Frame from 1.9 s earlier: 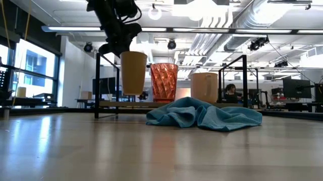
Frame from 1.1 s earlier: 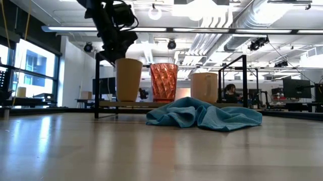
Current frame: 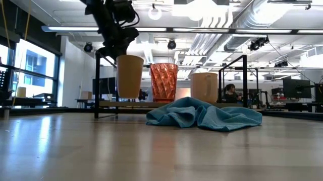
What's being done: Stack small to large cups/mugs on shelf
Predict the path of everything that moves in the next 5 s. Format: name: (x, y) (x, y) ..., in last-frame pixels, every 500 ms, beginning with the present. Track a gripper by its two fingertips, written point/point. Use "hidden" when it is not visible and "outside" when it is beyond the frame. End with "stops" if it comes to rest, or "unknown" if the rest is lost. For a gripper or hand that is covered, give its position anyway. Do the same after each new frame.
robot's left gripper: (125, 67)/(125, 67) (125, 68)/(125, 68) (125, 69)/(125, 69) (126, 70)/(126, 70) (127, 69)/(129, 68) (127, 69)/(130, 68) (128, 67)/(132, 64) (124, 56)/(128, 54) outside outside outside

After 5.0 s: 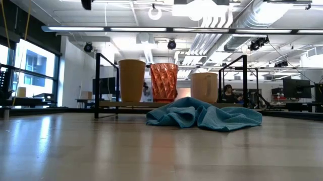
robot's left gripper: outside (112, 7)/(113, 2) (111, 7)/(113, 1) (112, 10)/(113, 4) (112, 18)/(112, 13) (105, 24)/(105, 19) (98, 27)/(98, 21) (96, 23)/(96, 17) (95, 26)/(95, 20) (99, 36)/(98, 31) (82, 22)/(82, 19)

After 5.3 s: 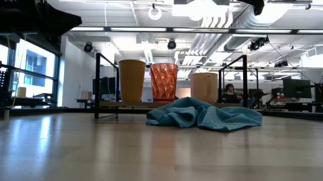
robot's left gripper: (82, 21)/(82, 19) (83, 30)/(82, 28) (73, 30)/(70, 29) (78, 34)/(76, 32) (81, 31)/(79, 29) (84, 38)/(83, 36) (84, 42)/(82, 41) (84, 49)/(82, 48) (81, 33)/(79, 32) (83, 40)/(81, 39) (84, 43)/(83, 42)
robot's right gripper: outside outside outside/(229, 0) outside/(228, 4) outside/(221, 5) outside outside outside stops

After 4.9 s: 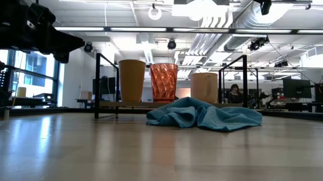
robot's right gripper: outside outside outside outside outside outside outside outside outside outside outside/(262, 1)

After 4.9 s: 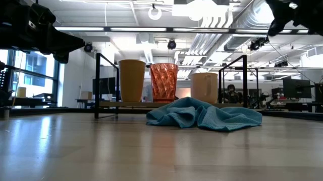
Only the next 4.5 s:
robot's right gripper: outside (266, 12)/(257, 22) (258, 40)/(252, 46) stops

